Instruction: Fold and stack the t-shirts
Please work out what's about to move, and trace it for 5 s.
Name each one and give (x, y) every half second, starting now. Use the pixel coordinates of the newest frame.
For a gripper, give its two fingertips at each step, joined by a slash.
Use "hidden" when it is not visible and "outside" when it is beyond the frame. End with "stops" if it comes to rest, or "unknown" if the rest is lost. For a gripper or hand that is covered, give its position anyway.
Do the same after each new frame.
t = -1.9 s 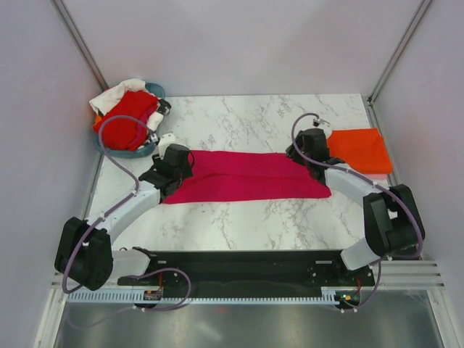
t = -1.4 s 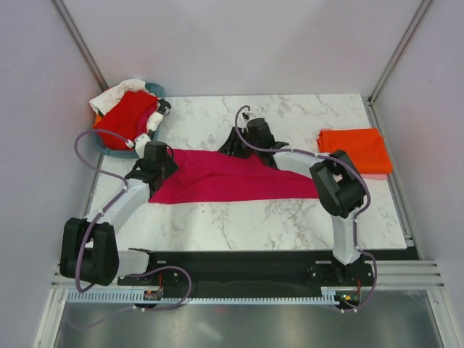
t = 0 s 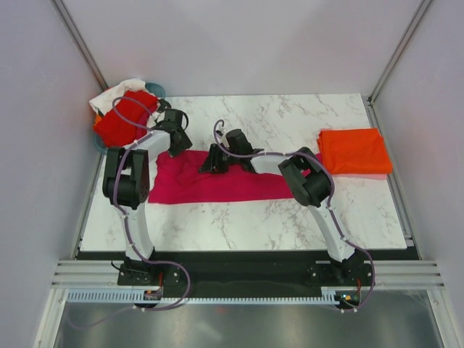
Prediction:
robot's left gripper: (178, 153)/(188, 148) (178, 153)/(187, 147) (177, 153)/(186, 147) (177, 153)/(186, 147) (177, 153)/(186, 148) (176, 153)/(185, 148) (175, 152)/(184, 147) (174, 153)/(183, 147) (175, 149)/(185, 143) (174, 162)/(178, 159) (179, 172)/(179, 172)
robot's right gripper: (199, 172)/(203, 173) (202, 179)/(203, 180) (209, 192)/(216, 192) (196, 165)/(202, 166) (192, 169)/(198, 171) (191, 173)/(191, 173) (173, 192)/(173, 192) (158, 203)/(167, 204) (202, 171)/(210, 171) (259, 175)/(265, 175) (291, 180)/(291, 180)

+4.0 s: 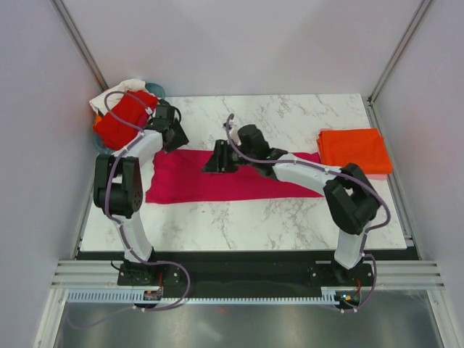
magenta t-shirt: (236, 176) (236, 176) (236, 176) (234, 176) (230, 172) (229, 178) (231, 185) stops
robot's left gripper: (175, 149)/(185, 143) (174, 162)/(178, 159) (179, 172)/(179, 172) (182, 169)/(182, 169) (190, 157)/(190, 157) (223, 139)/(223, 139) (236, 131)/(236, 131) (237, 125)/(237, 125) (231, 124)/(238, 119) (208, 138)/(219, 131) (206, 151)/(214, 146)
robot's right gripper: (202, 171)/(210, 171) (259, 175)/(265, 175) (291, 180)/(291, 180) (298, 188)/(298, 188) (288, 186)/(288, 186) (229, 225)/(229, 225) (209, 215)/(209, 215) (252, 164)/(257, 165) (253, 142)/(261, 146) (251, 134)/(258, 139) (254, 134)/(255, 135)

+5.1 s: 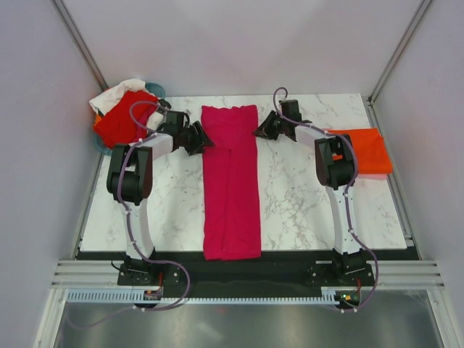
magenta t-shirt: (231, 183) (231, 176) (231, 173) (231, 173) (231, 173) (231, 173) (232, 173) stops
robot's left gripper: (205, 151)/(214, 145) (207, 142)/(215, 137) (200, 152)/(213, 144) (194, 195)/(209, 189) (198, 222)/(212, 217) (203, 227)/(210, 224) (207, 228)/(207, 228) (209, 228)/(209, 228) (208, 230)/(208, 230) stops
robot's right gripper: (254, 134)/(254, 135) (256, 129)/(256, 129) (258, 137)/(265, 143) (260, 183)/(269, 185) (253, 221)/(262, 221) (252, 233)/(256, 232) (257, 235)/(257, 235) (267, 234)/(267, 234) (260, 228)/(266, 229) (258, 220)/(263, 220) (264, 216)/(264, 216)

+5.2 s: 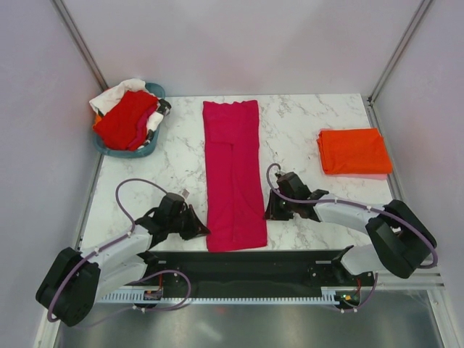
magenta t-shirt: (233, 176) (233, 177) (233, 177) (233, 177) (233, 171) (232, 158) (232, 153) (232, 150) stops
robot's left gripper: (209, 232)/(209, 232) (208, 238)/(215, 235) (210, 244)/(211, 244) (211, 246)/(211, 246) (215, 229)/(215, 229) (211, 197)/(211, 197) (211, 172)/(211, 172) (213, 159)/(213, 159) (212, 151)/(212, 151) (211, 154)/(214, 145) (201, 153)/(210, 139)
robot's right gripper: (264, 218)/(268, 218) (263, 234)/(270, 234) (265, 246)/(265, 246) (264, 246)/(264, 246) (259, 224)/(259, 224) (253, 184)/(253, 184) (254, 166)/(254, 166) (257, 154)/(257, 154) (258, 147)/(258, 147) (253, 142)/(259, 146) (258, 149)/(266, 153)

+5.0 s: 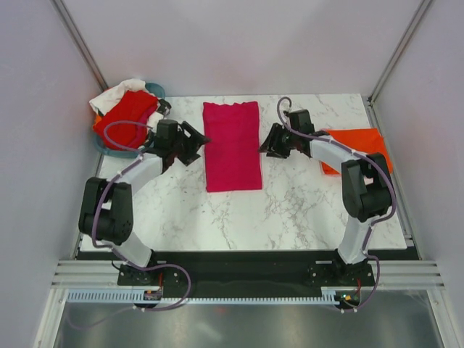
magenta t-shirt: (233, 147) (233, 147) (233, 147) (233, 147) (232, 151) (233, 158) (233, 160) (233, 158) (234, 155) (233, 151) (233, 148)
robot's left gripper: (200, 155)/(210, 141) (200, 192)/(210, 186) (205, 192)/(212, 188) (208, 191)/(212, 188) (209, 189)/(209, 189) (208, 200)/(208, 200) (211, 184)/(211, 184) (208, 163)/(208, 163) (209, 144)/(209, 144) (207, 132)/(207, 132) (209, 126)/(209, 126)
robot's right gripper: (259, 151)/(266, 154) (259, 187)/(264, 188) (259, 187)/(263, 188) (260, 188)/(260, 188) (260, 188)/(260, 188) (266, 193)/(266, 193) (263, 172)/(263, 172) (260, 151)/(260, 151) (259, 134)/(259, 134) (255, 123)/(255, 123) (253, 120)/(253, 120)

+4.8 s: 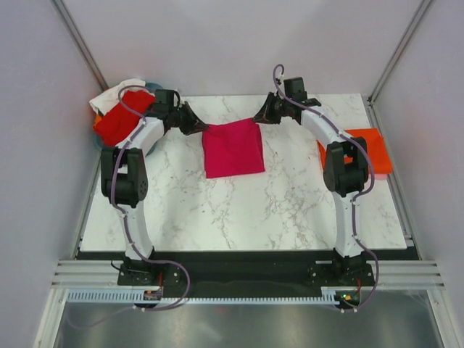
magenta t-shirt: (233, 149) (233, 148) (233, 148) (233, 148) (233, 148) (232, 147) (234, 149) (244, 157) stops
robot's left gripper: (208, 128)/(208, 128) (203, 130)/(214, 119) (200, 135)/(212, 126) (201, 135)/(213, 127) (203, 136)/(211, 131) (209, 133)/(209, 133) (211, 135)/(211, 135) (217, 143)/(217, 143) stops
robot's right gripper: (253, 121)/(253, 121) (250, 118)/(262, 127) (253, 125)/(262, 130) (255, 130)/(256, 131) (255, 130)/(255, 130) (253, 129)/(253, 129) (258, 132)/(258, 132) (271, 139)/(279, 143) (303, 145)/(312, 146) (313, 149)/(321, 148) (320, 150)/(322, 150)

